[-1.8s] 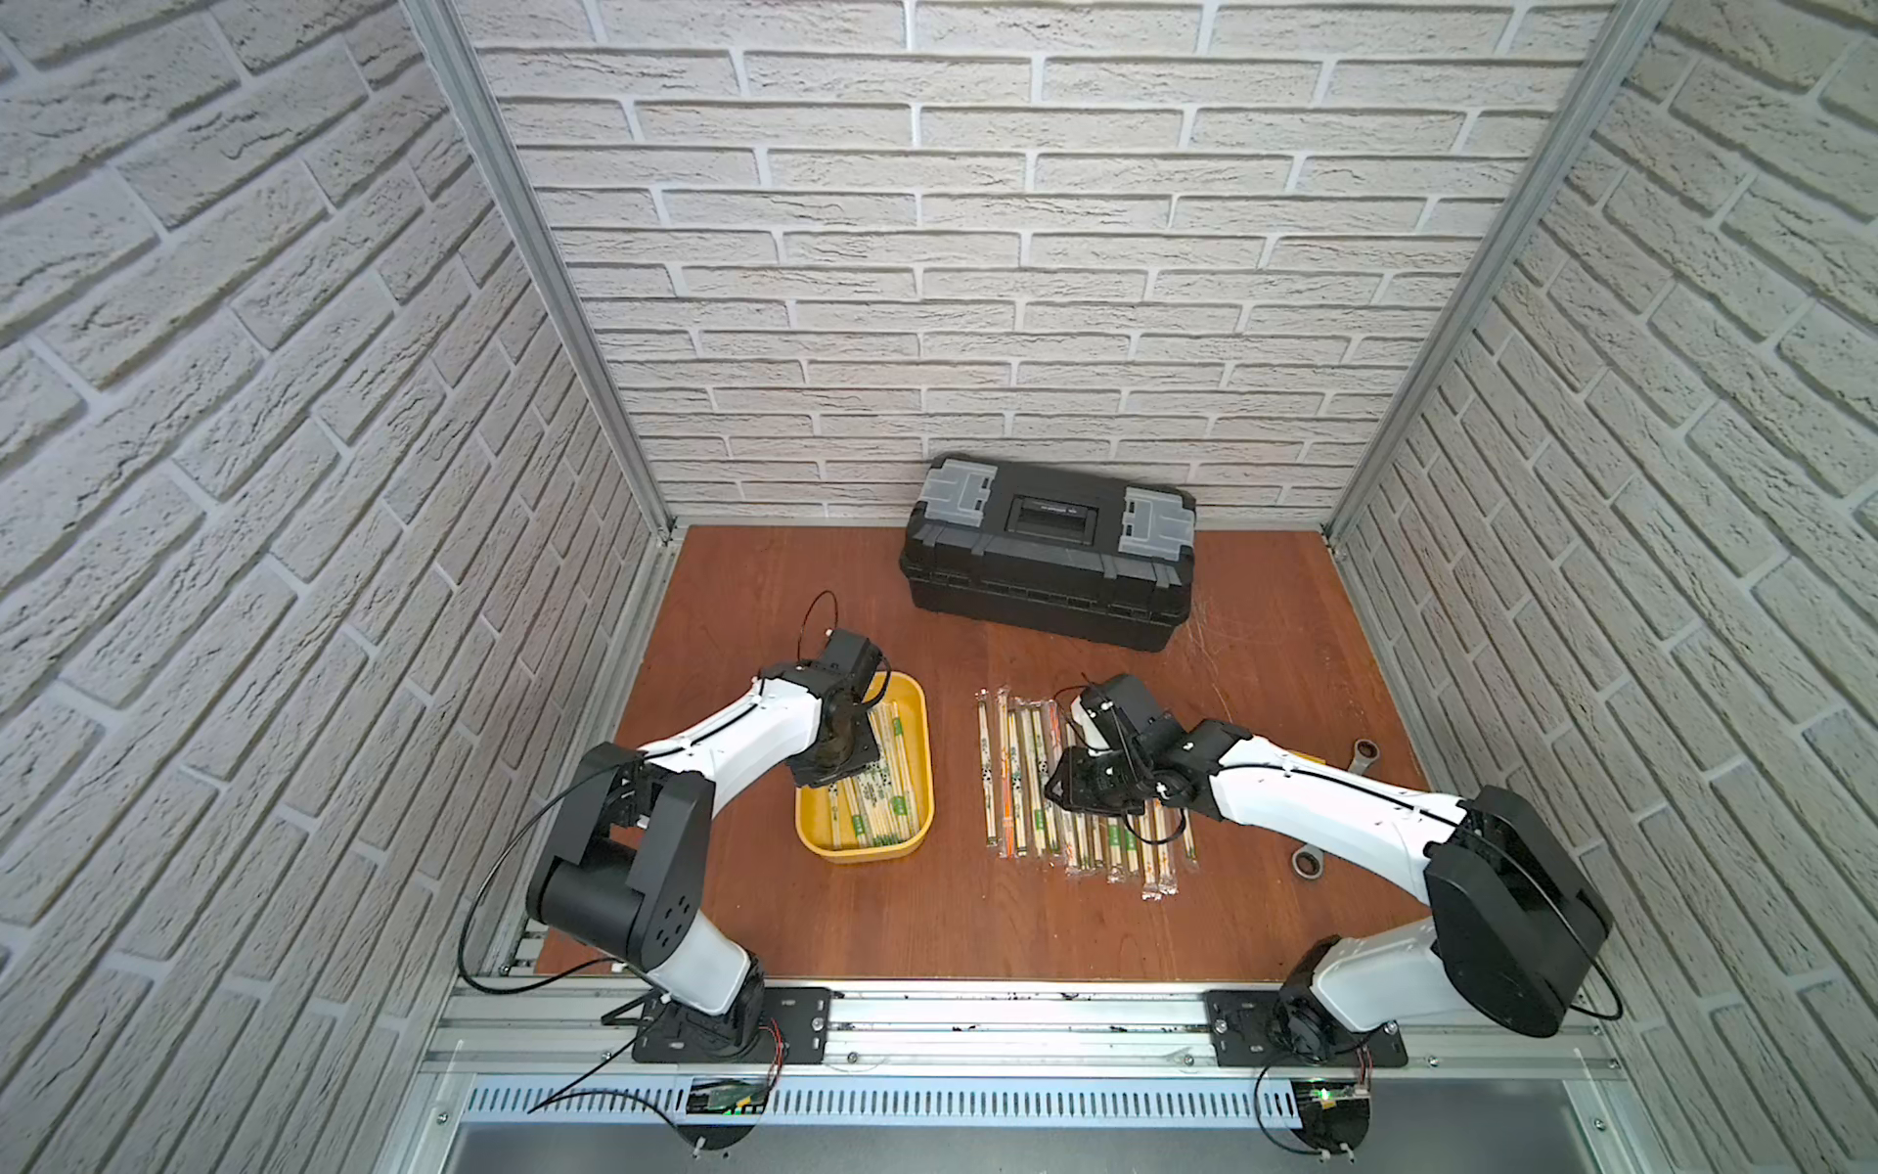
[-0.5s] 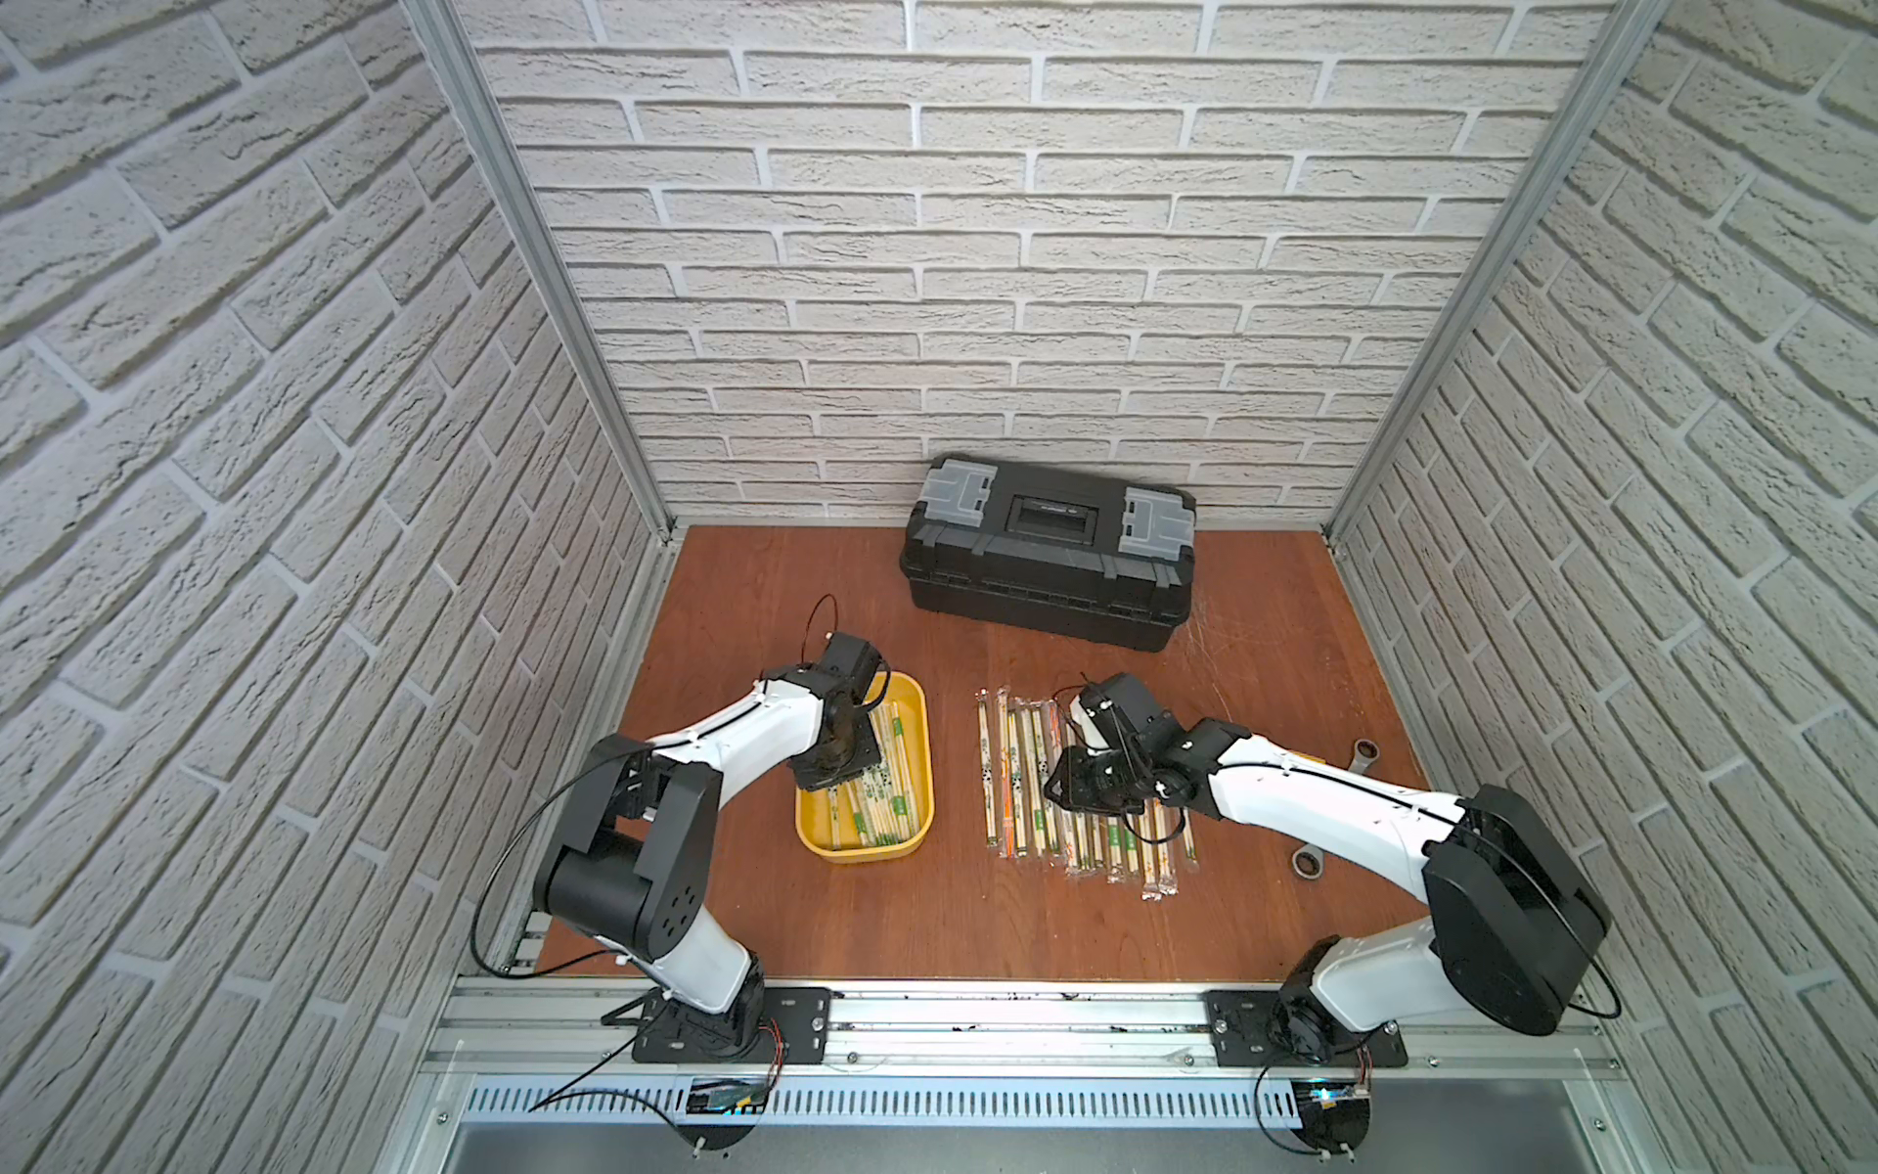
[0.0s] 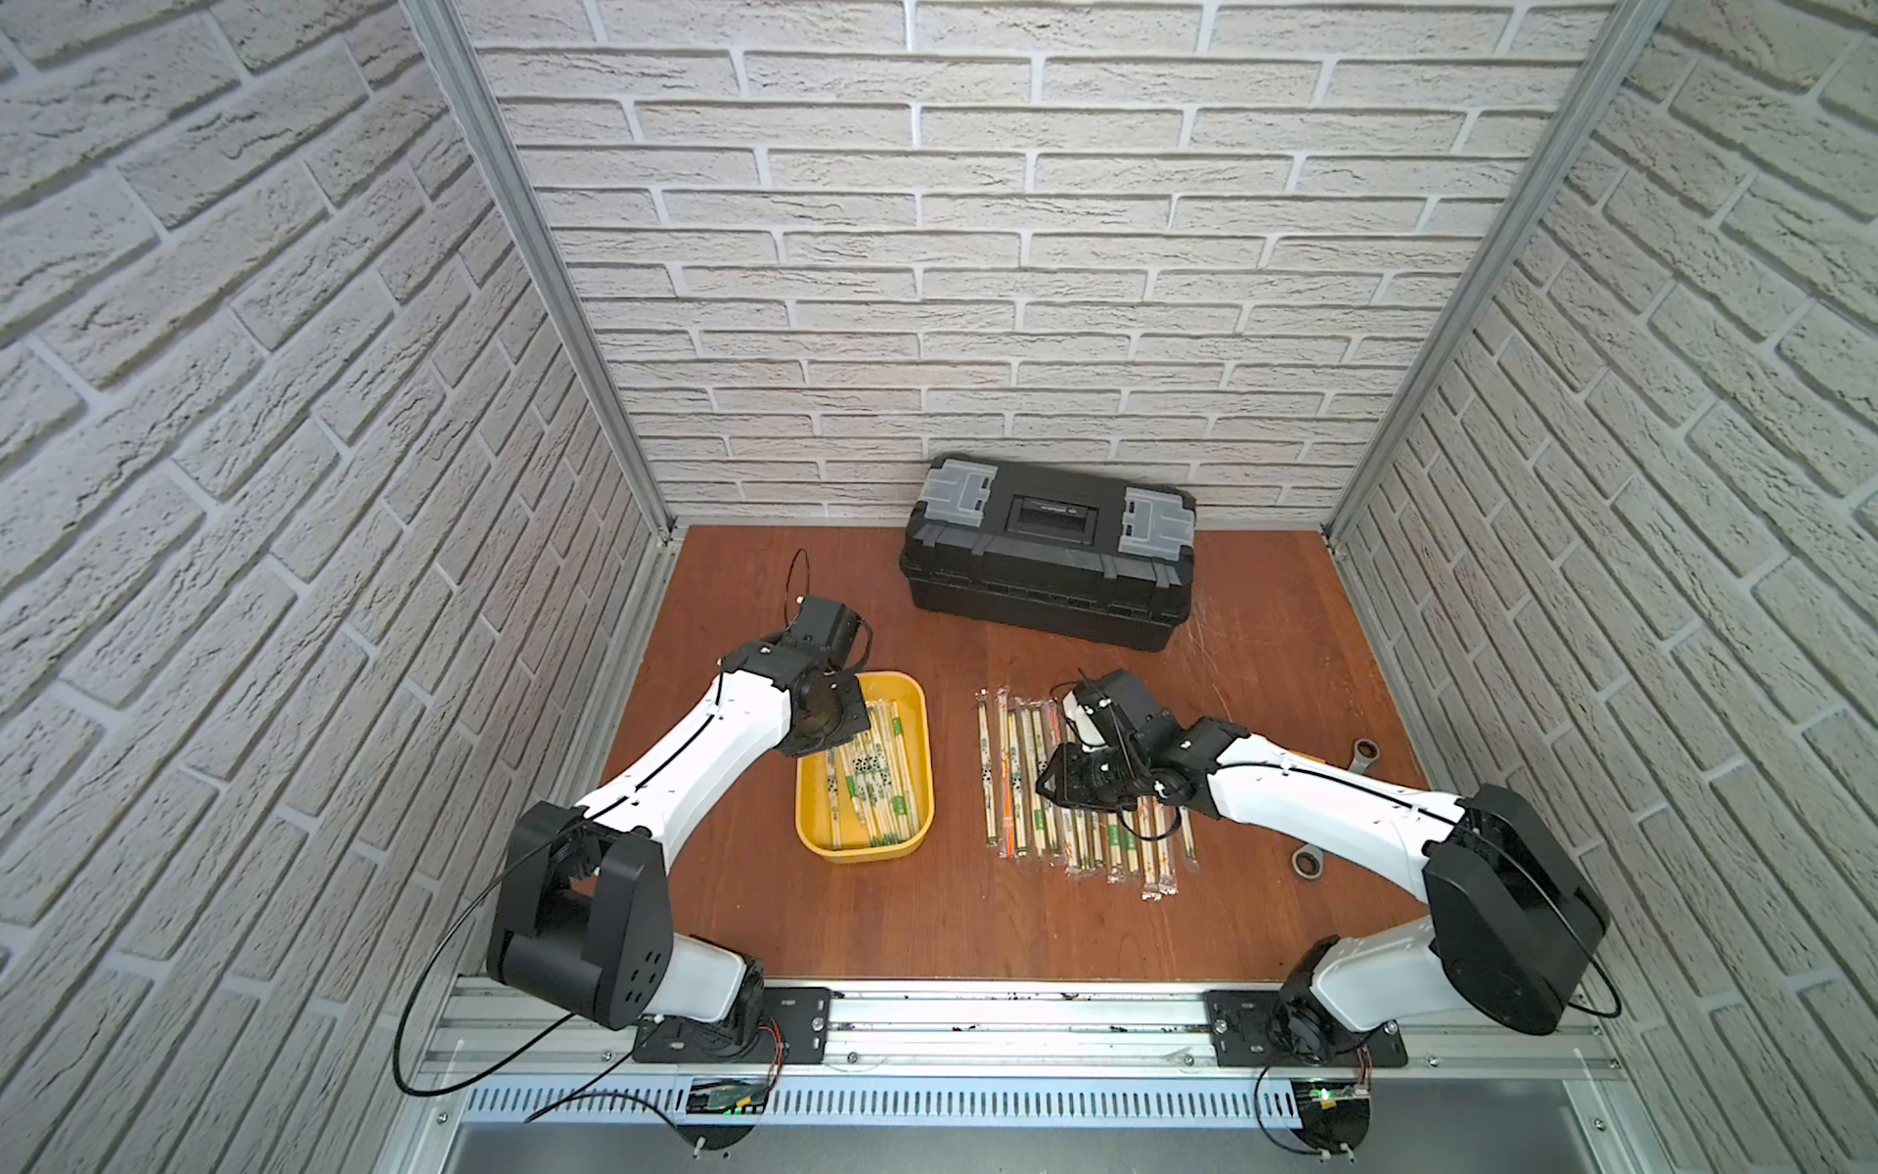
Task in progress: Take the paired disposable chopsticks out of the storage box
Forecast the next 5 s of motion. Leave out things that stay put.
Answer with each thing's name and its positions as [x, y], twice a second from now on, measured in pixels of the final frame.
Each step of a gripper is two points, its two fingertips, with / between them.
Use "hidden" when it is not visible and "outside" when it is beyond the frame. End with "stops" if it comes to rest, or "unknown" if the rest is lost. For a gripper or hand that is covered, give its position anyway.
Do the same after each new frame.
wrapped chopstick pair: [860, 775] [911, 771] [971, 790] stops
wrapped chopstick pair: [833, 760] [912, 752] [965, 763] stops
robot's left gripper: [837, 732]/[842, 731] [921, 714]/[926, 713] [960, 730]/[964, 729] [935, 706]/[940, 705] [878, 726]/[882, 724] [905, 722]/[910, 722] [961, 744]/[965, 743] [951, 748]/[977, 746] [896, 708]/[924, 700] [808, 755]/[837, 743] [819, 762]/[848, 751]
robot's right gripper: [1037, 789]/[1056, 792] [1036, 793]/[1055, 795] [1040, 797]/[1059, 799] [1041, 798]/[1061, 801] [1041, 797]/[1060, 800] [1042, 799]/[1061, 801] [1044, 799]/[1063, 801] [1047, 799]/[1066, 802] [1017, 776]/[1036, 778] [930, 779]/[949, 778] [938, 800]/[957, 798]

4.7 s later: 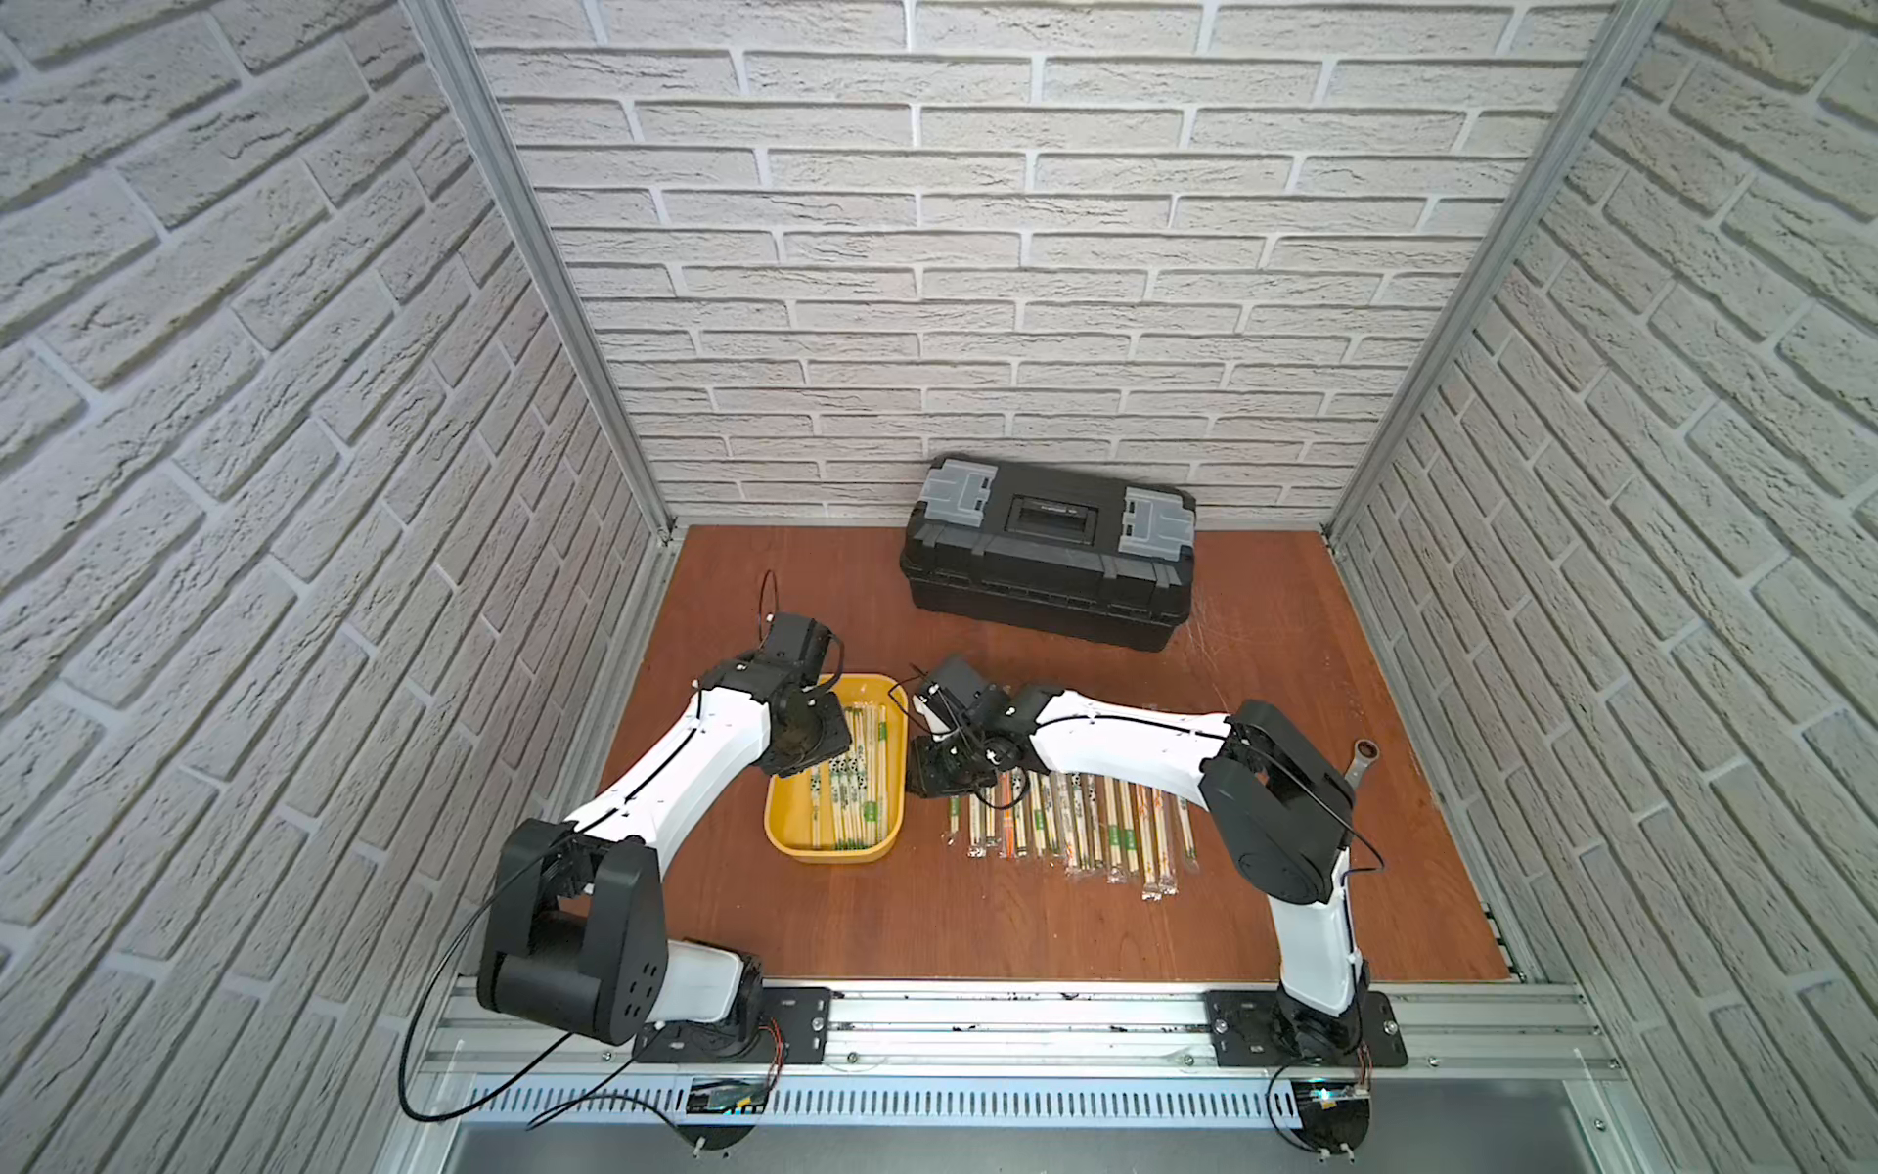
wrapped chopstick pair: [872, 775] [872, 775] [872, 775] [872, 775] [872, 775] [860, 757] [901, 757] [938, 769] stops
robot's left gripper: [809, 757]/[838, 745] [836, 756]/[860, 748] [862, 745]/[878, 741] [864, 746]/[878, 742] [871, 742]/[875, 741] [842, 715]/[845, 714] [909, 701]/[912, 701] [937, 731]/[940, 731] [933, 727]/[956, 725] [860, 724]/[880, 720] [868, 746]/[884, 743]
robot's right gripper: [908, 785]/[926, 783] [960, 803]/[980, 801] [987, 805]/[1007, 804] [993, 803]/[1013, 802] [994, 802]/[1013, 801] [993, 802]/[1013, 801] [1005, 795]/[1024, 794] [1026, 802]/[1045, 803] stops

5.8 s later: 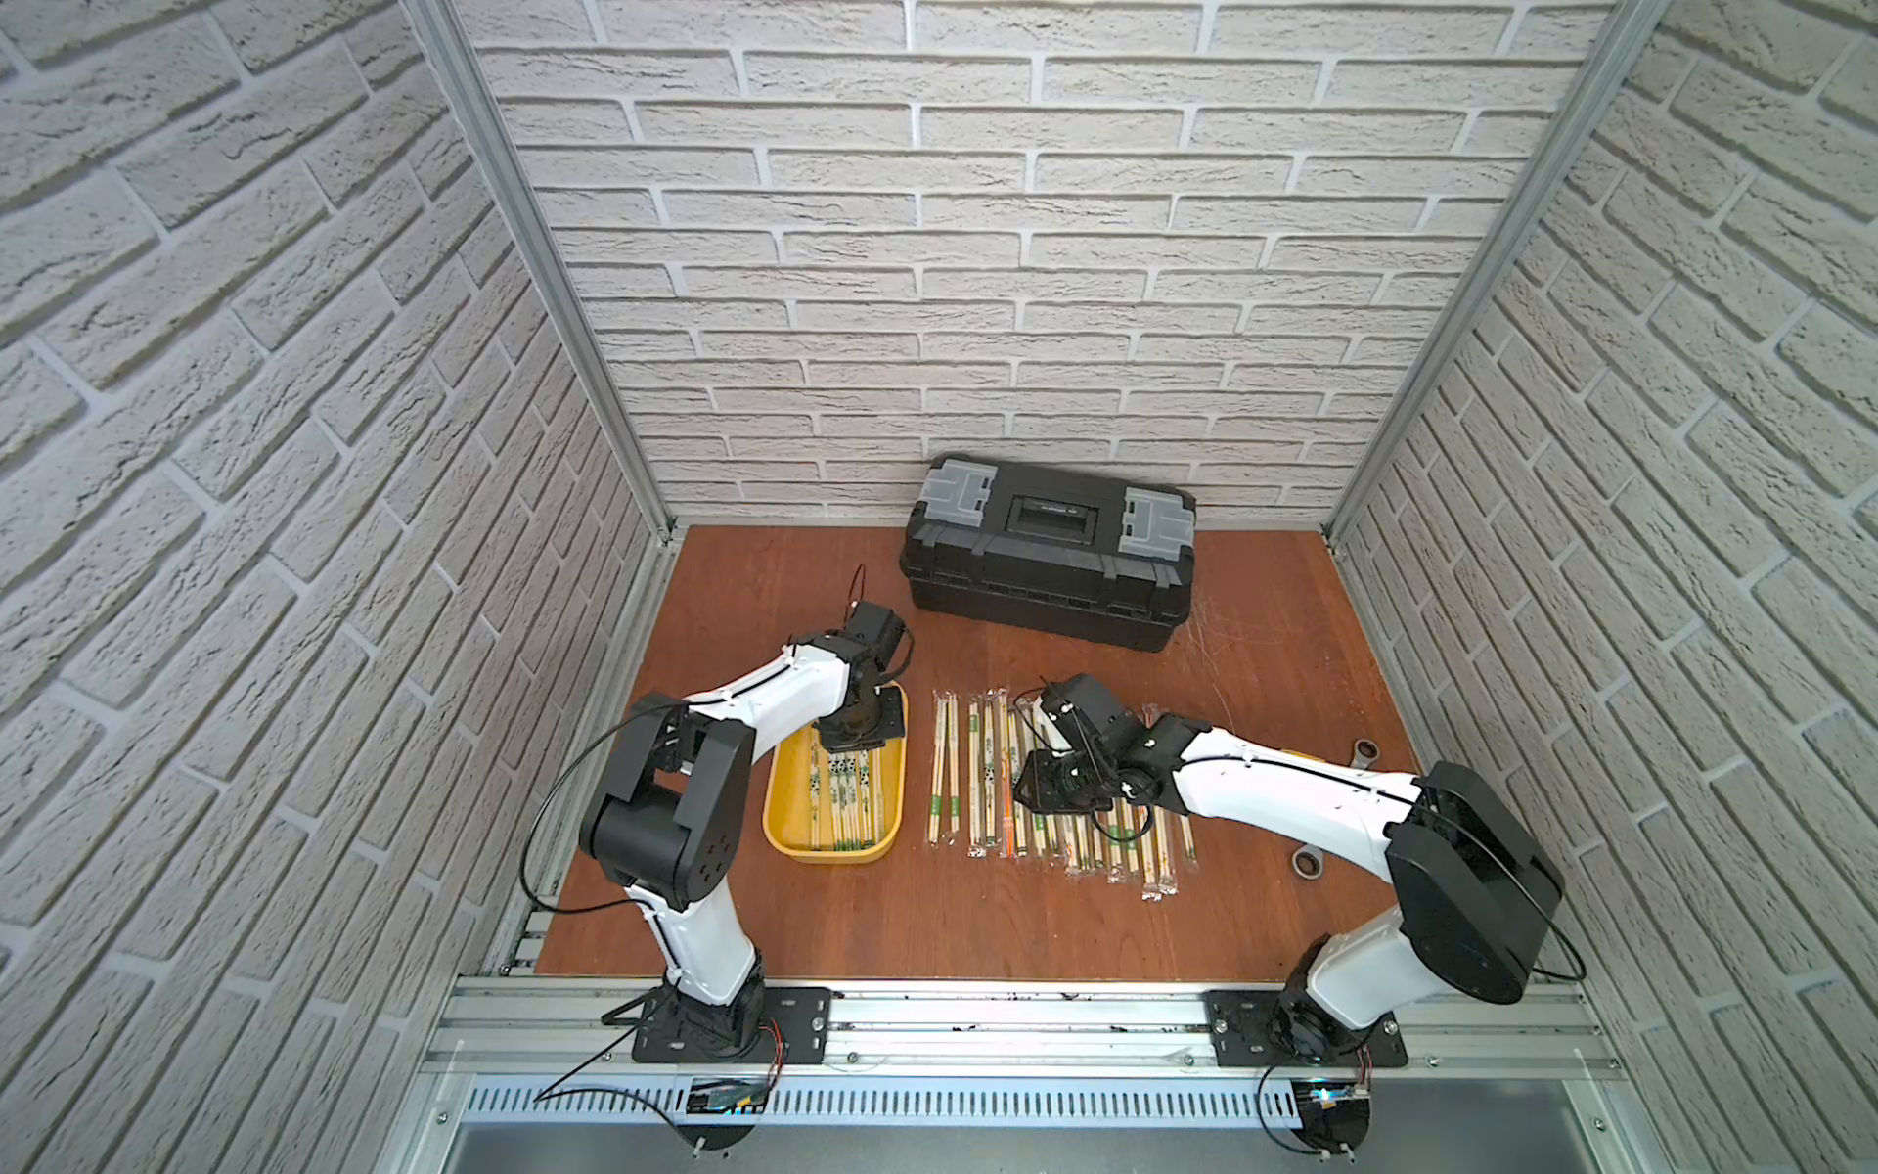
wrapped chopstick pair: [877, 775] [872, 771] [869, 770] [869, 772] [869, 775] [869, 771] [869, 757] [883, 754] [906, 762] [924, 769] [924, 769]
robot's left gripper: [874, 741]/[875, 741] [863, 726]/[864, 726] [852, 732]/[853, 732] [847, 737]/[862, 734] [856, 747]/[871, 744] [865, 744]/[869, 744] [844, 721]/[848, 720] [929, 693]/[933, 693] [924, 730]/[942, 730] [862, 691]/[891, 685] [848, 747]/[870, 742]

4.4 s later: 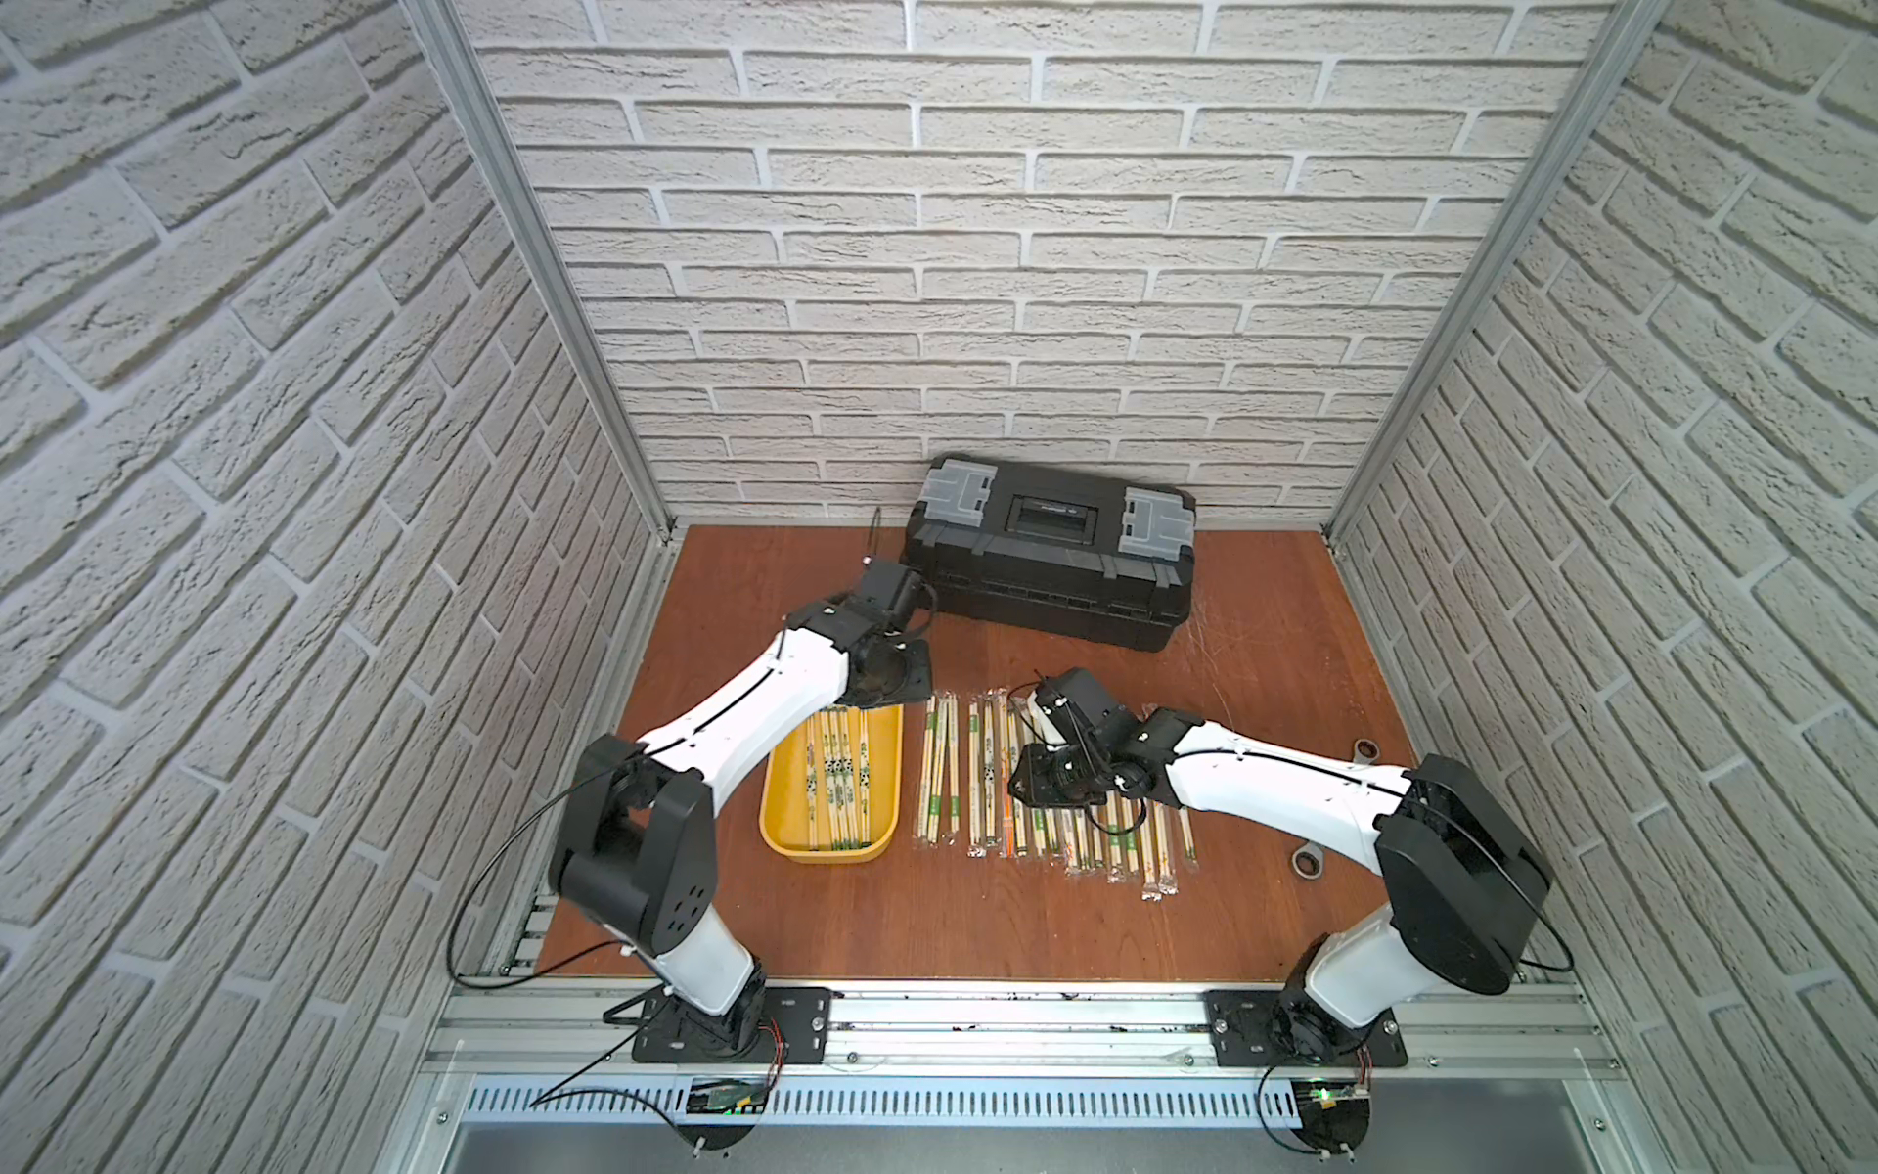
wrapped chopstick pair: [863, 778] [863, 778] [863, 778] [863, 778] [888, 771] [924, 766] [918, 769] stops
robot's left gripper: [893, 691]/[923, 686] [845, 745]/[867, 740] [859, 752]/[877, 749] [864, 747]/[867, 747] [881, 674]/[884, 674] [928, 729]/[931, 729] [912, 735]/[931, 735] [867, 695]/[897, 689] [810, 756]/[832, 750] [817, 759]/[837, 753] [826, 761]/[841, 757]
robot's right gripper: [1011, 789]/[1030, 790] [1001, 787]/[1021, 788] [1002, 788]/[1021, 788] [1003, 790]/[1023, 790] [1003, 789]/[1023, 790] [1008, 792]/[1027, 792] [1008, 792]/[1027, 792] [982, 774]/[1001, 774] [906, 774]/[925, 773] [892, 793]/[910, 792] [925, 783]/[943, 782]

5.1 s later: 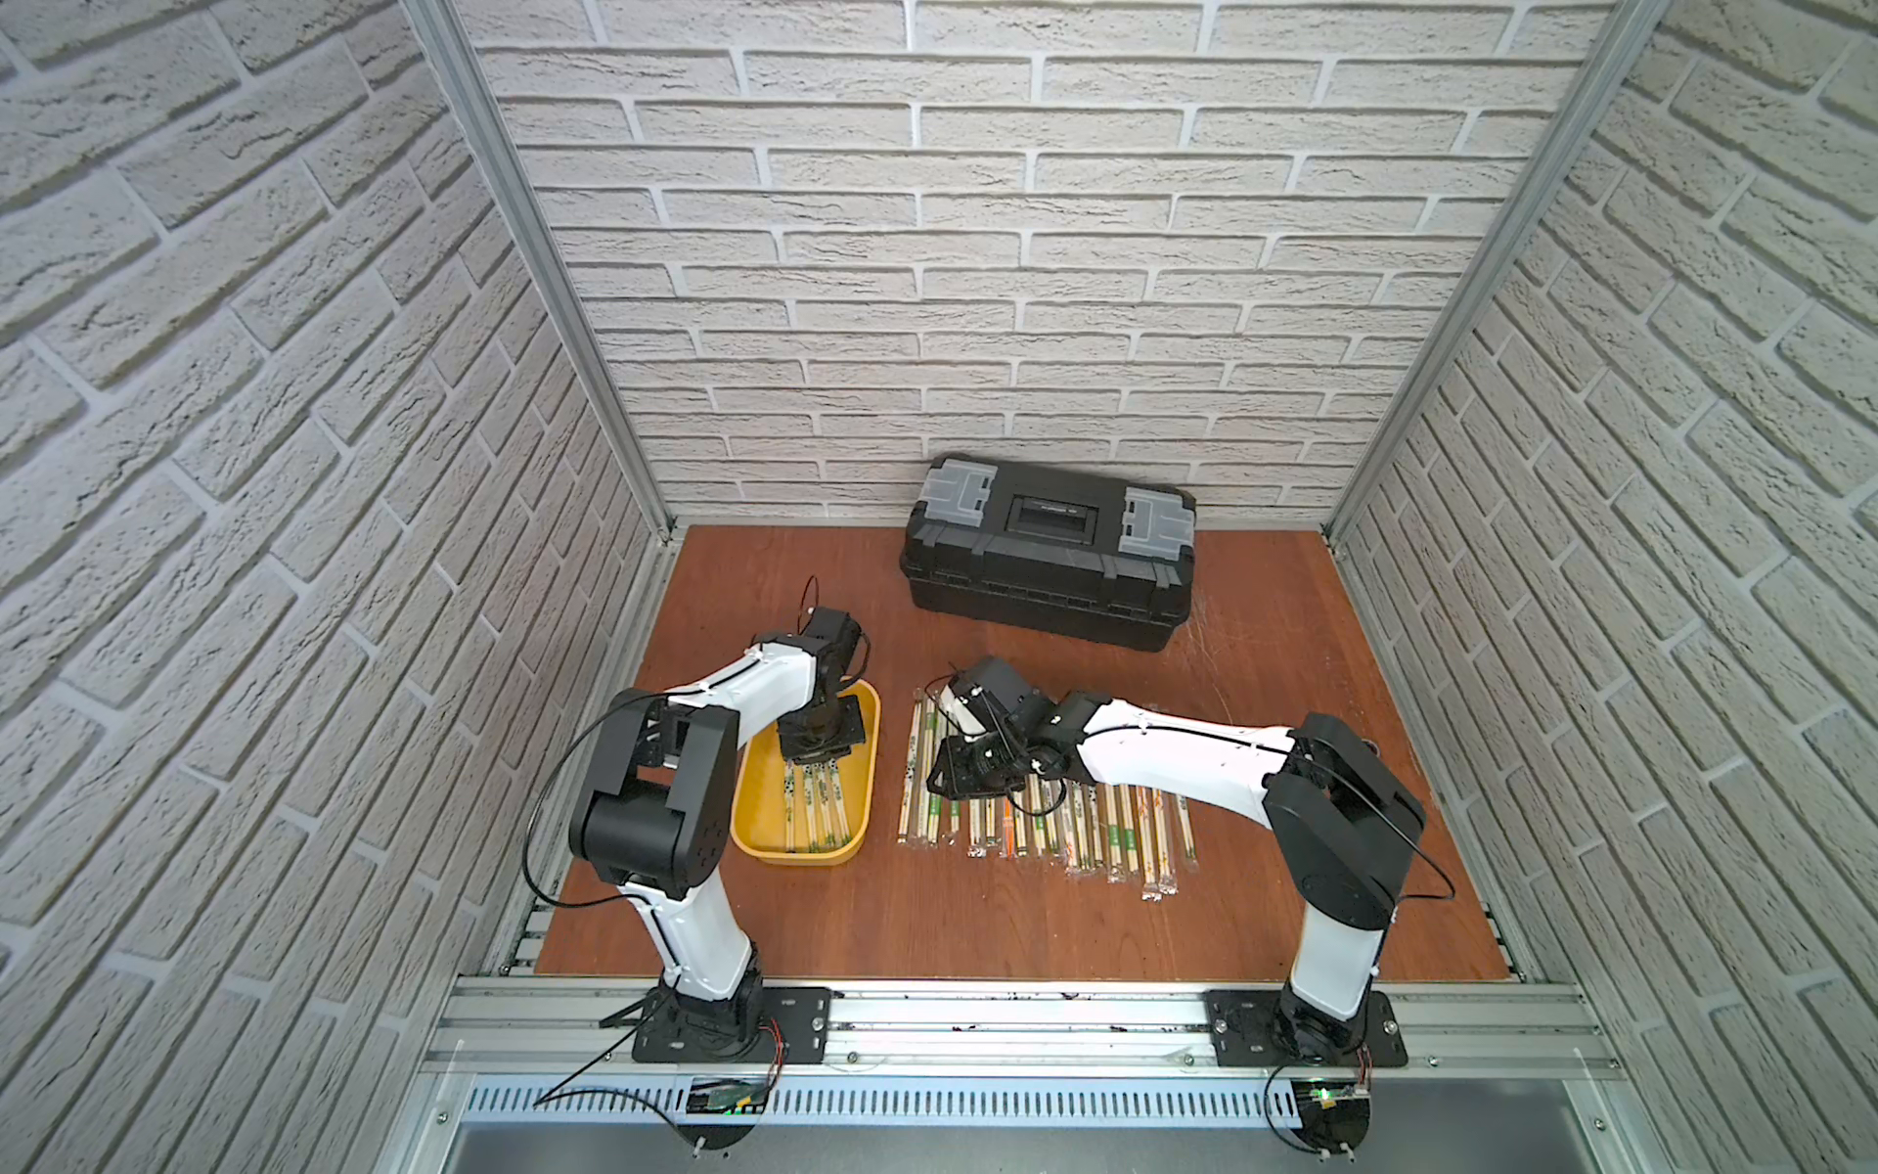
wrapped chopstick pair: [833, 781] [835, 778] [836, 775] [842, 775] [842, 776] [839, 778] [844, 778] [850, 752] [893, 760] stops
robot's left gripper: [829, 759]/[839, 757] [832, 753]/[833, 753] [830, 741]/[831, 740] [844, 750]/[855, 747] [837, 753]/[858, 749] [827, 764]/[857, 758] [843, 760]/[846, 759] [836, 708]/[840, 707] [905, 725]/[908, 725] [899, 735]/[916, 735] [869, 708]/[900, 704]
robot's right gripper: [929, 786]/[947, 785] [935, 784]/[953, 783] [935, 784]/[954, 783] [936, 783]/[954, 782] [936, 783]/[954, 782] [936, 783]/[954, 782] [938, 784]/[956, 783] [941, 782]/[959, 782] [972, 781]/[991, 781] stops

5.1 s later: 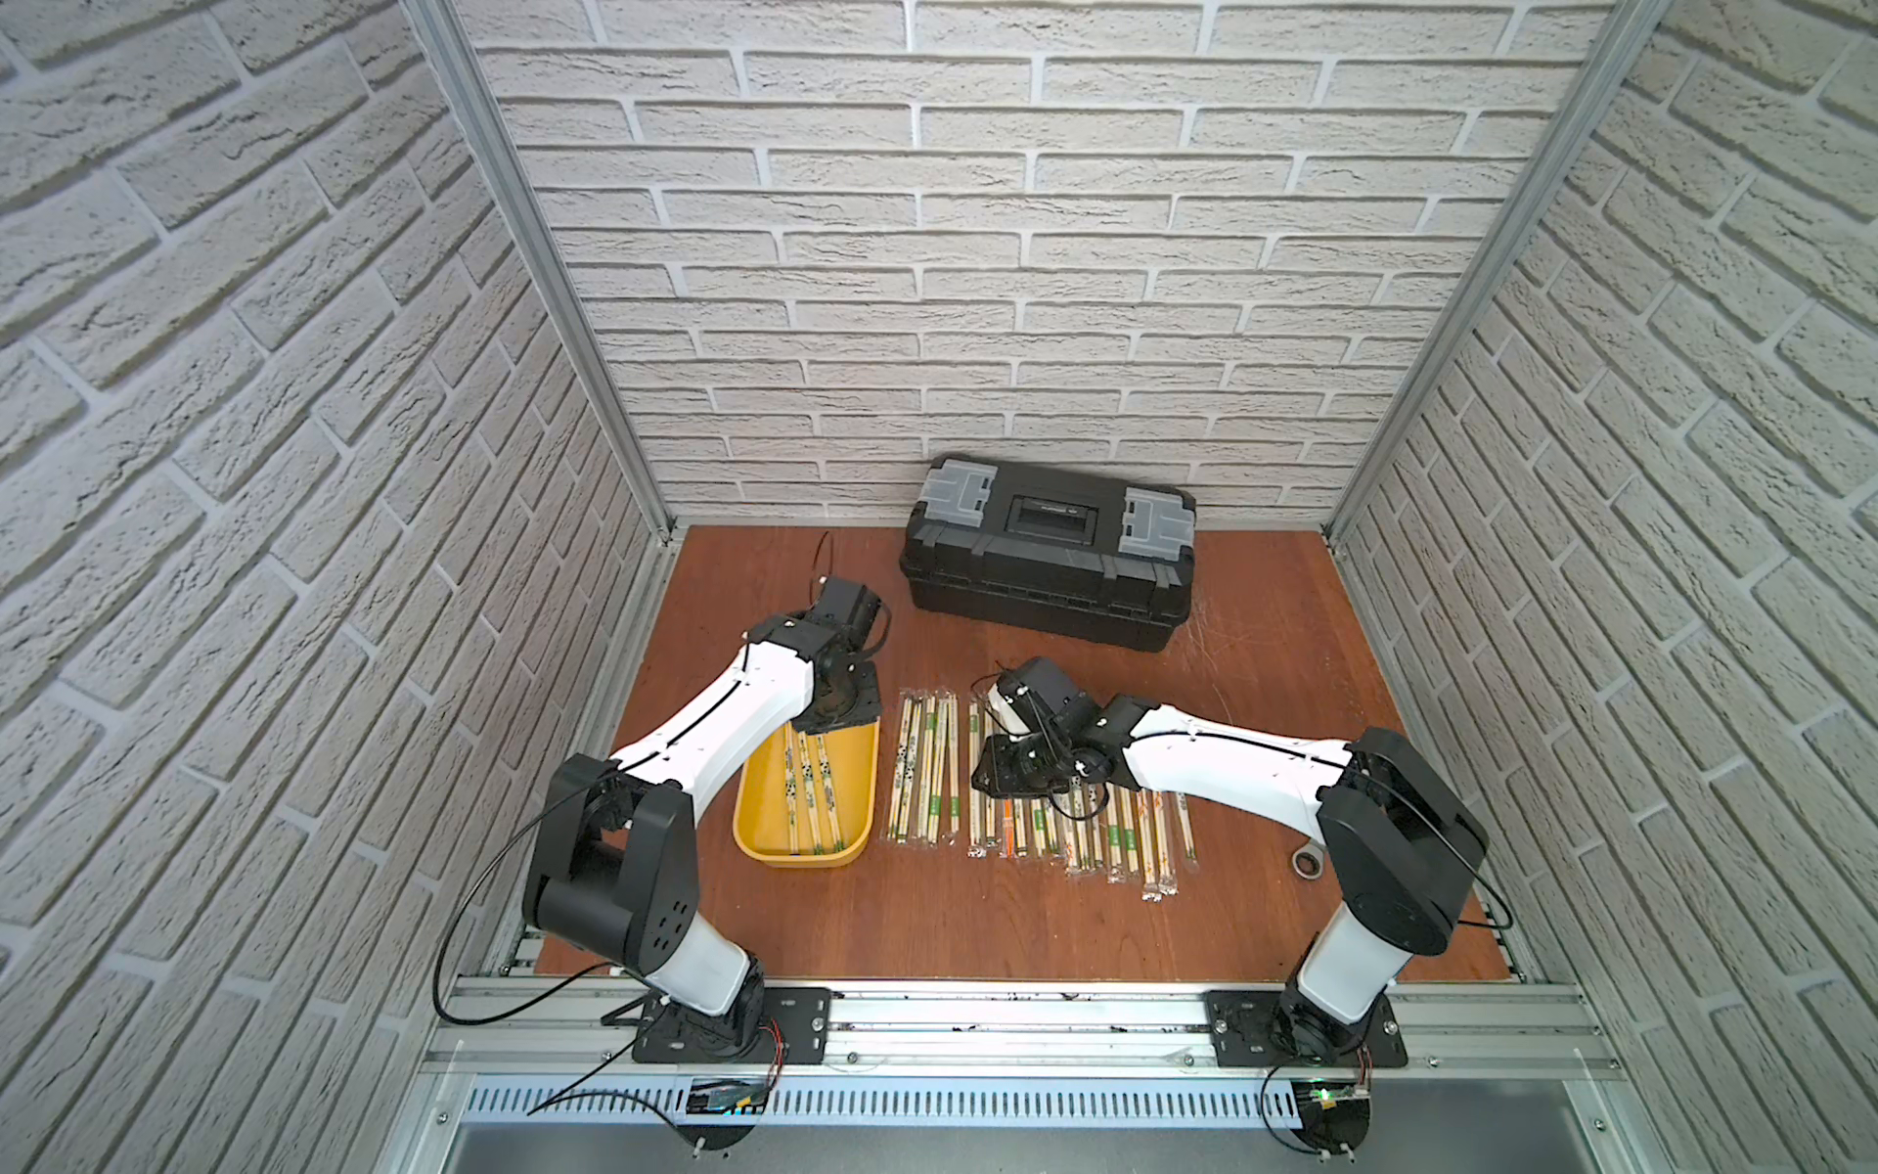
wrapped chopstick pair: [827, 784] [830, 784] [832, 782] [833, 780] [833, 763] [850, 758] [883, 766] stops
robot's left gripper: [836, 718]/[865, 712] [818, 764]/[843, 758] [824, 770]/[840, 766] [827, 763]/[828, 762] [813, 727]/[814, 727] [864, 706]/[865, 706] [885, 736]/[886, 736] [878, 740]/[903, 742] [799, 732]/[826, 723] [783, 777]/[807, 768] [793, 784]/[805, 779]
robot's right gripper: [973, 784]/[991, 784] [940, 777]/[959, 777] [929, 772]/[948, 771] [895, 781]/[913, 780] [861, 781]/[879, 781] [945, 758]/[963, 759] [968, 786]/[986, 787] [967, 784]/[985, 785] [927, 768]/[945, 769] [883, 774]/[901, 774] [876, 775]/[894, 775]

